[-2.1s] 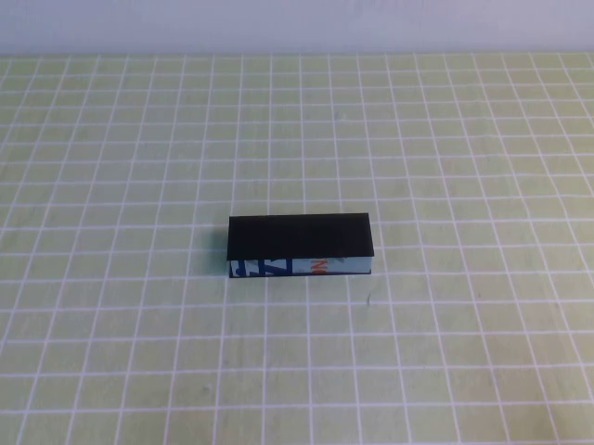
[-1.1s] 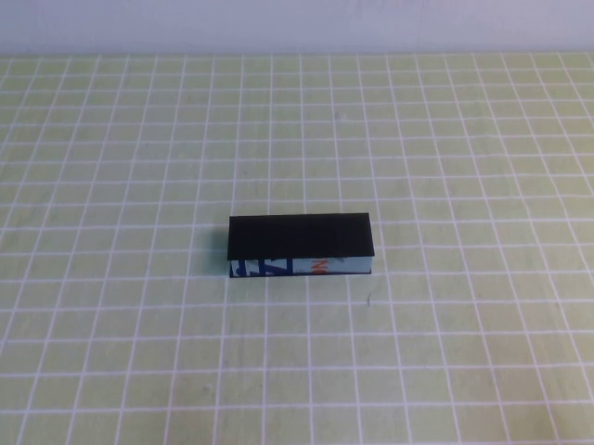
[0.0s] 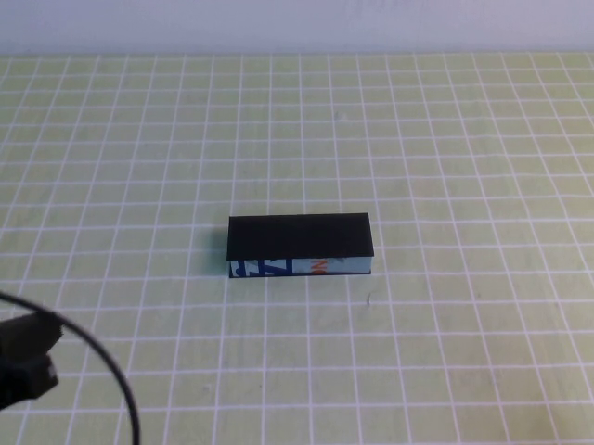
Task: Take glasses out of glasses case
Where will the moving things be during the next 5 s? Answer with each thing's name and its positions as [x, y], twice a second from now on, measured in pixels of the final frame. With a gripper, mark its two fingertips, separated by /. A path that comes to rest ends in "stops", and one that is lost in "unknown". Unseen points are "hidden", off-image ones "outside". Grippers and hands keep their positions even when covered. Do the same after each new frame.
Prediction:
robot's left gripper: [45, 328]/[45, 328] [135, 144]/[135, 144] [187, 119]/[187, 119] [251, 166]/[251, 166] [272, 184]/[272, 184] [277, 213]/[277, 213] [277, 218]/[277, 218] [279, 223]/[279, 223] stops
robot's right gripper: outside outside outside outside outside [568, 267]/[568, 267] [359, 247]/[359, 247] [316, 266]/[320, 237] [312, 271]/[313, 242] [312, 265]/[312, 239] [311, 257]/[311, 241]

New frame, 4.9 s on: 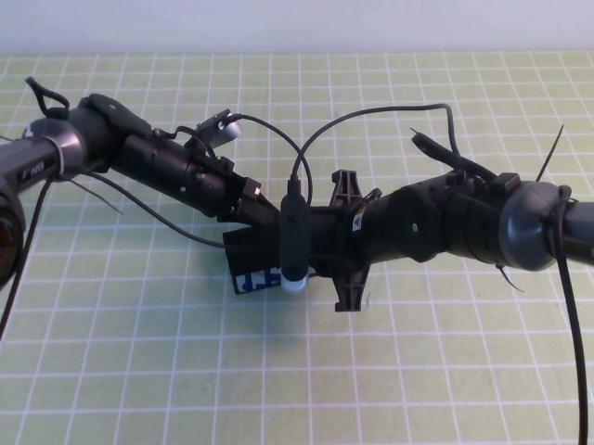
black glasses case with blue printed side: [297, 252] [294, 247] [291, 242] [290, 239] [288, 238] [287, 240] [286, 242] [287, 236] [289, 227] [289, 230] [290, 224]
robot's left gripper: [280, 224]/[280, 224] [278, 221]/[278, 220] [237, 141]/[237, 141] [226, 218]/[226, 218] [240, 229]/[240, 229] [242, 225]/[242, 225] [246, 226]/[246, 227] [249, 233]/[249, 233] [252, 241]/[252, 241] [254, 247]/[254, 247] [253, 230]/[253, 230]
robot's right gripper: [311, 260]/[311, 239] [308, 244]/[308, 241] [298, 212]/[298, 211] [296, 209]/[296, 208] [295, 208]/[295, 207] [291, 208]/[294, 198] [272, 241]/[275, 238] [303, 236]/[303, 235] [304, 176]/[304, 176] [303, 200]/[303, 200] [291, 212]/[292, 212]

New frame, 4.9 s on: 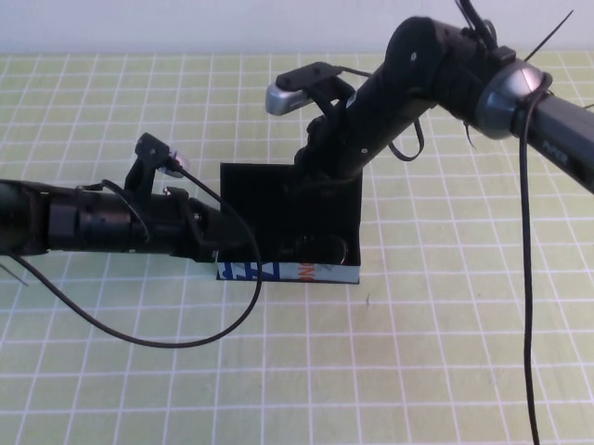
black-framed glasses: [291, 249] [291, 249] [291, 249] [291, 249] [292, 247] [299, 233] [304, 131] [427, 194] [465, 235] [454, 251] [454, 251]
robot's left gripper: [253, 232]/[253, 232] [229, 234]/[229, 234] [190, 222]/[190, 222] [190, 222]/[190, 222] [190, 222]/[190, 222] [193, 222]/[194, 222] [190, 186]/[190, 186] [183, 160]/[183, 160] [183, 160]/[183, 160] [182, 160]/[182, 160] [140, 91]/[140, 91]
robot's right gripper: [293, 197]/[294, 197] [288, 252]/[291, 233] [285, 250]/[286, 227] [285, 252]/[287, 230] [292, 248]/[292, 234] [294, 236]/[294, 235] [299, 123]/[301, 121] [482, 142]/[484, 142] [453, 231]/[455, 231] [442, 242]/[467, 247] [528, 228]/[535, 229]

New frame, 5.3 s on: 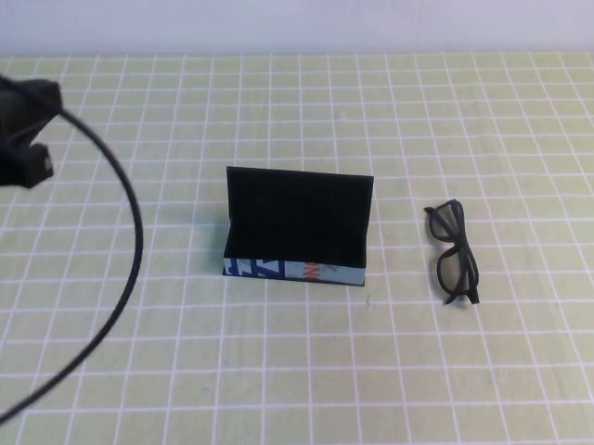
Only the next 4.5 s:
robot's left gripper: [50, 95]/[50, 95] outside outside outside outside outside outside outside outside outside

